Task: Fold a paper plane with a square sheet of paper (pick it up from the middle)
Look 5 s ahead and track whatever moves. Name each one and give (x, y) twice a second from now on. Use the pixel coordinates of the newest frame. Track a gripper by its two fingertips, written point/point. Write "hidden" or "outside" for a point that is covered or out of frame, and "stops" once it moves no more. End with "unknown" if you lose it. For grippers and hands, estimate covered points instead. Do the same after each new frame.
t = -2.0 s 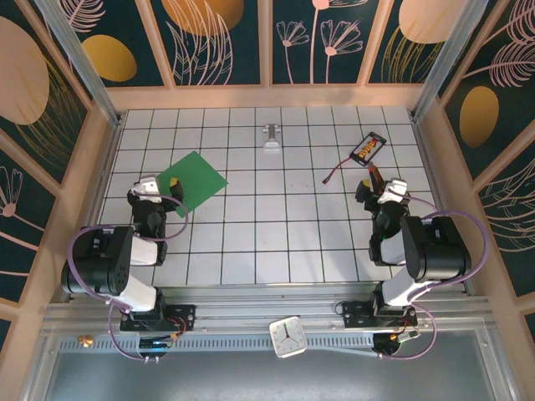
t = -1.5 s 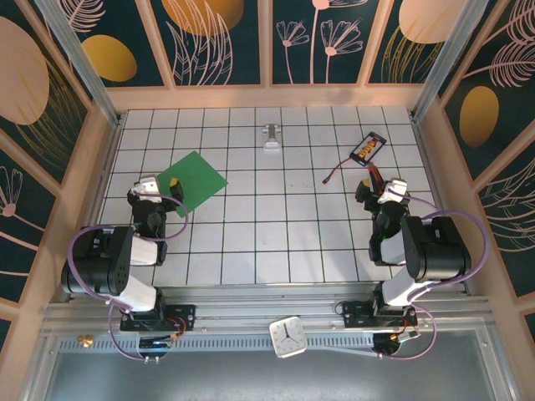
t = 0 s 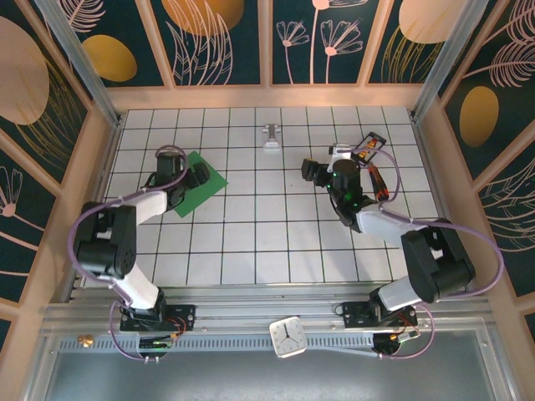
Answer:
green square paper sheet: (191, 184) (220, 187) (248, 189) (259, 190) (259, 190) (259, 190) (259, 190) (259, 189) (262, 206) (263, 214) (263, 214)
robot's left gripper: (179, 180)/(202, 170) (189, 181)/(210, 175) (247, 187)/(264, 196) (241, 195)/(267, 194) (249, 189)/(276, 188) (248, 189)/(274, 189) (248, 191)/(273, 192) (249, 191)/(271, 192) (256, 203)/(274, 209) (256, 193)/(281, 202) (252, 201)/(277, 209)
robot's right gripper: (309, 160)/(334, 161) (309, 167)/(333, 169) (340, 160)/(363, 167) (315, 183)/(336, 187) (323, 181)/(342, 188) (322, 184)/(340, 191) (323, 183)/(340, 190) (323, 183)/(341, 190) stops

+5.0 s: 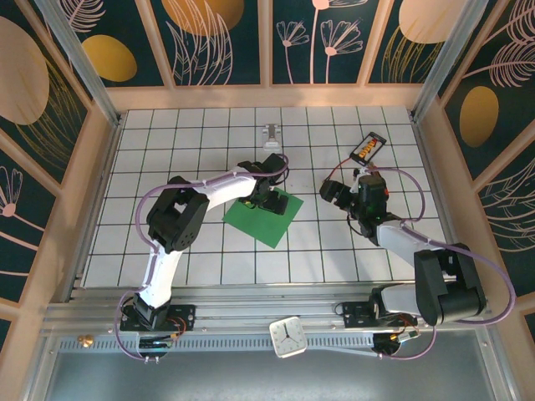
green square paper sheet: (263, 214) (263, 213) (282, 210) (285, 211) (281, 221) (280, 221) (282, 222) (283, 222) (283, 221) stops
robot's left gripper: (252, 201)/(277, 209) (256, 201)/(276, 209) (283, 204)/(288, 204) (279, 204)/(282, 201) (273, 215)/(277, 212) (272, 216)/(276, 213) (275, 215)/(278, 213) (277, 216)/(279, 214) (276, 216)/(285, 212) stops
robot's right gripper: (324, 186)/(343, 194) (324, 186)/(343, 194) (326, 183)/(344, 191) (312, 184)/(330, 187) (294, 206)/(305, 210) (289, 207)/(298, 212) (288, 202)/(296, 208) (294, 201)/(295, 202) (295, 202)/(295, 202) (292, 192)/(292, 192) (289, 195)/(289, 195)

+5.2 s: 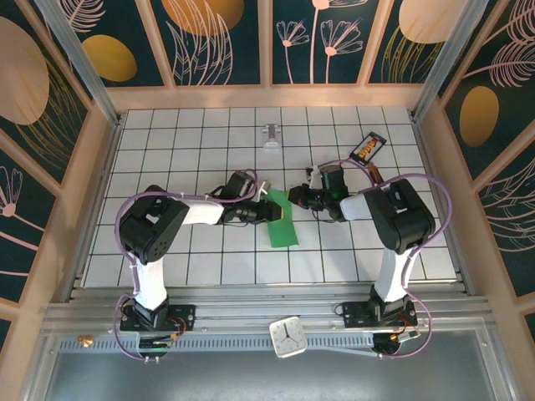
robot's left gripper: (273, 217)/(281, 216) (274, 217)/(286, 215) (263, 204)/(279, 202) (268, 208)/(280, 205) (271, 209)/(285, 207) (274, 211)/(286, 210) (272, 212)/(282, 210) (271, 212)/(278, 211) stops
robot's right gripper: (287, 196)/(287, 196) (294, 196)/(295, 196) (298, 195)/(298, 195) (296, 193)/(296, 194) (293, 190)/(293, 190) (290, 191)/(290, 191) (291, 192)/(291, 192) (295, 192)/(297, 194) (294, 195)/(298, 197) (289, 193)/(291, 194) (291, 190)/(296, 192)

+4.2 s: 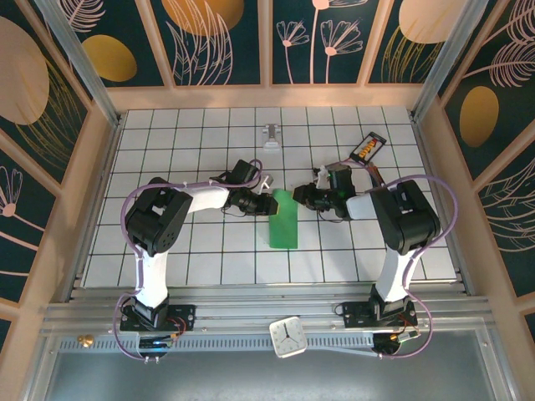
robot's right gripper: (291, 196)/(294, 197) (289, 193)/(292, 194) (297, 186)/(302, 188) (300, 190)/(305, 192) (300, 190)/(305, 192) (301, 192)/(306, 193) (301, 192)/(306, 194) (301, 194)/(305, 196) (296, 199)/(296, 199) (288, 209)/(289, 209) (288, 214)/(288, 214)

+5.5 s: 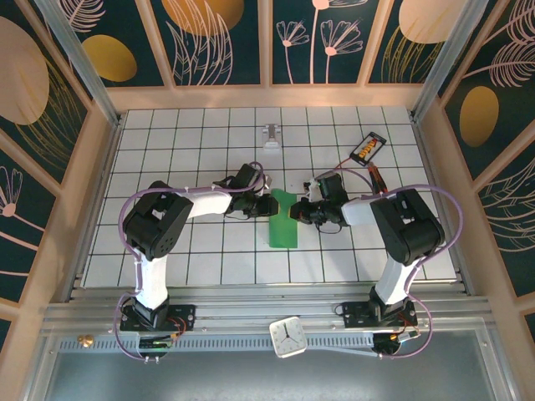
robot's left gripper: (270, 212)/(275, 211) (269, 212)/(277, 211) (258, 210)/(269, 208) (280, 215)/(283, 215) (271, 221)/(276, 220) (271, 208)/(274, 208) (271, 199)/(274, 199) (269, 198)/(272, 198) (273, 192)/(277, 192) (267, 193)/(272, 192) (276, 222)/(279, 221)

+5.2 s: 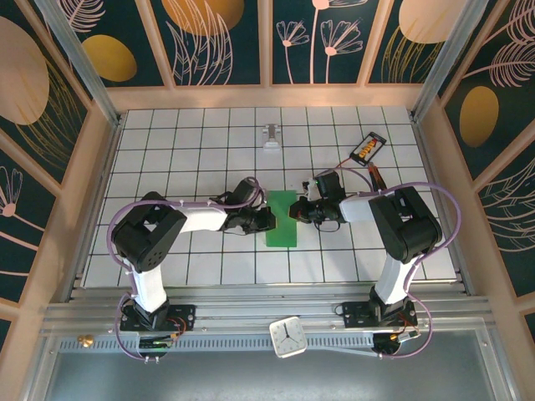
robot's left gripper: (273, 226)/(275, 225) (275, 231)/(279, 230) (271, 238)/(275, 238) (270, 241)/(272, 241) (271, 231)/(272, 230) (267, 226)/(268, 225) (271, 217)/(273, 217) (270, 223)/(272, 223) stops
robot's right gripper: (290, 216)/(290, 216) (290, 216)/(290, 216) (290, 216)/(290, 216) (290, 216)/(290, 216) (290, 216)/(290, 216) (290, 216)/(290, 216) (290, 216)/(290, 216) (290, 215)/(290, 216) (290, 215)/(291, 216) (292, 209)/(293, 210) (271, 197)/(271, 197)

